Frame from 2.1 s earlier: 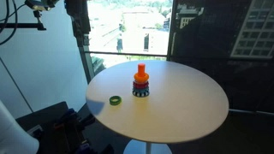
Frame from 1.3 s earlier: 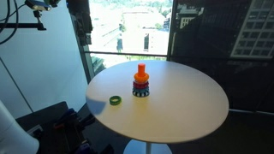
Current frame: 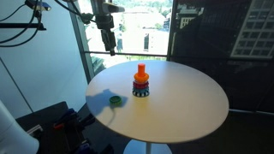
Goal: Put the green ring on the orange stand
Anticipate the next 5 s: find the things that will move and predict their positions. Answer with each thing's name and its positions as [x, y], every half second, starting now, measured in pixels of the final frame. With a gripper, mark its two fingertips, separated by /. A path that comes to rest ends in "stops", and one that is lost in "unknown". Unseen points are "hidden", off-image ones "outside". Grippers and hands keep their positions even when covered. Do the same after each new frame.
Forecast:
gripper: [113, 56]/[108, 52] [113, 62]/[109, 57] [114, 66]/[110, 60] [115, 79]/[112, 72] [115, 93]/[112, 85] [118, 101]/[114, 92] [118, 103]/[114, 94] [118, 104]/[114, 95] [117, 103]/[114, 97] [117, 102]/[115, 96] [120, 97]/[117, 90]

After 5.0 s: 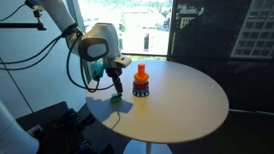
dark green ring: [116, 99] [116, 99] [116, 99] [116, 99] [116, 99] [116, 99] [116, 99] [117, 99] [118, 97] [121, 89] [124, 77]
gripper: [120, 97]/[117, 90] [120, 97]/[116, 88] [118, 99]/[114, 91] [117, 101]/[114, 92] [117, 103]/[113, 94] [117, 103]/[114, 95] [118, 104]/[114, 95] [118, 102]/[116, 96] [119, 101]/[117, 95] [122, 92]/[119, 87] [126, 79]/[123, 74]

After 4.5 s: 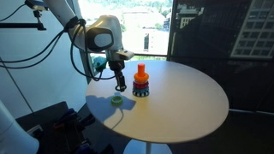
dark green ring: [121, 88] [124, 76] [128, 63] [132, 61] [137, 58] [139, 60] [140, 63] [140, 66] [141, 70] [141, 74] [141, 75]
gripper: [122, 92]/[120, 86] [126, 78]/[123, 73] [129, 67]/[127, 62] [136, 60]/[133, 55] [139, 60]/[137, 55] [141, 62]/[139, 57] [142, 66]/[140, 61] [141, 69]/[139, 64] [139, 68]/[137, 62] [131, 68]/[128, 62] [120, 67]/[116, 62]

